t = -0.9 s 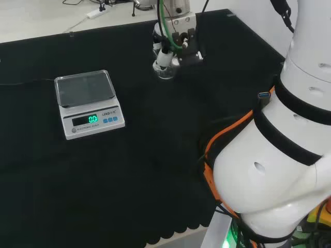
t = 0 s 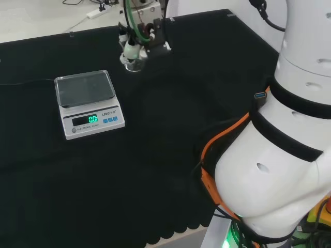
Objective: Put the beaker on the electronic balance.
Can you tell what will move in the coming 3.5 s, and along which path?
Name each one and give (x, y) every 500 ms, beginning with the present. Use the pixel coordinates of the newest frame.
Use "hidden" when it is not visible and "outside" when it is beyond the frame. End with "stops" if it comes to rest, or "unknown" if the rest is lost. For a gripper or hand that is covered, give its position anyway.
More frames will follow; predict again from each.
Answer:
clear glass beaker: (134, 61) (118, 66) (103, 68) (92, 72) (91, 78) (90, 82) (89, 84) (88, 86)
robot's hand: (128, 51) (110, 56) (95, 60) (83, 62) (81, 71) (81, 74) (80, 76) (83, 74)

